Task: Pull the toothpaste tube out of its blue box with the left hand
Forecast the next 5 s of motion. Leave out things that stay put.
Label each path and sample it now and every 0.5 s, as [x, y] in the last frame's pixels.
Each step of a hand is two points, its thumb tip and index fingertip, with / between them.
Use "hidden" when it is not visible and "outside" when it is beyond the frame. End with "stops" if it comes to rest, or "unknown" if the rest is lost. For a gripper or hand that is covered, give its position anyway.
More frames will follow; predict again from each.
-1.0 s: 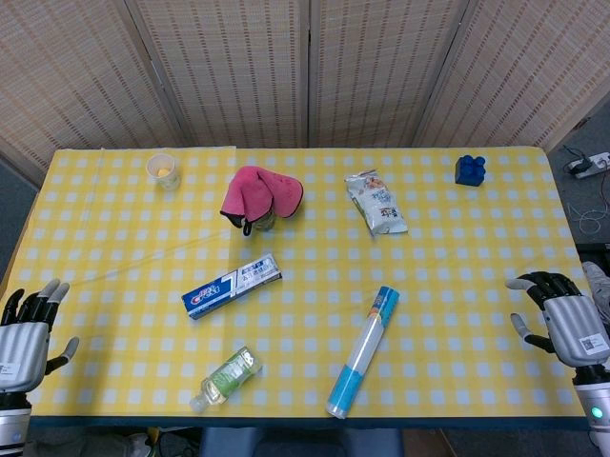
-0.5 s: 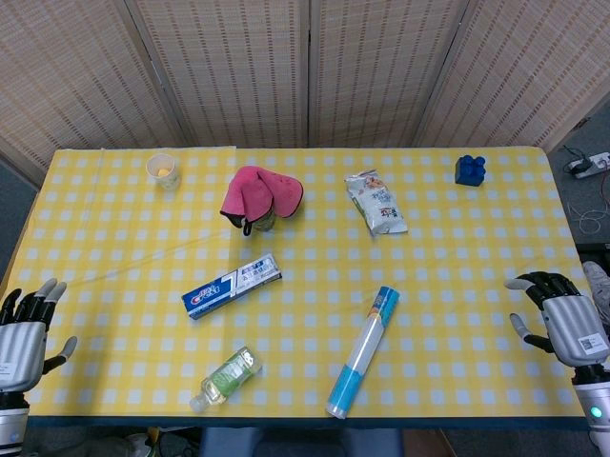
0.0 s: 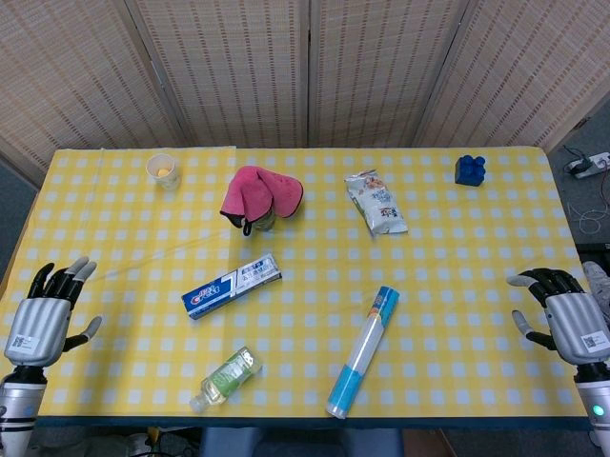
blue toothpaste box: [232, 287] [232, 287] [232, 287] [232, 287] [231, 286] [230, 284] [228, 283] [216, 277] [195, 265] [172, 262] [139, 263]
left robot hand: [99, 318]/[94, 263] [159, 306]/[169, 252] [200, 308]/[219, 255] [217, 317]/[234, 266] [221, 315]/[228, 269] [216, 309]/[213, 267] [208, 306]/[204, 269] [188, 297]/[191, 263] [164, 283]/[170, 249] [141, 276]/[149, 244] [111, 279]/[118, 246]

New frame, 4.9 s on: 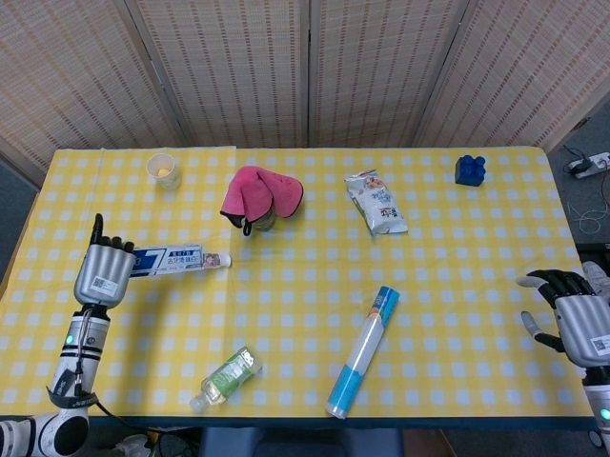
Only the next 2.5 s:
blue toothpaste box: [150, 262] [109, 265] [100, 268] [169, 284] [207, 303] [210, 308]
left robot hand: [124, 277]/[132, 245] [75, 284]/[82, 251] [58, 290]/[65, 256] [130, 300]/[137, 266] [169, 316]/[181, 279] [161, 319]/[180, 268]
right robot hand: [523, 312]/[517, 281] [513, 310]/[506, 278] [509, 309]/[502, 278] [513, 311]/[505, 279] [518, 311]/[510, 280] [519, 311]/[513, 280]

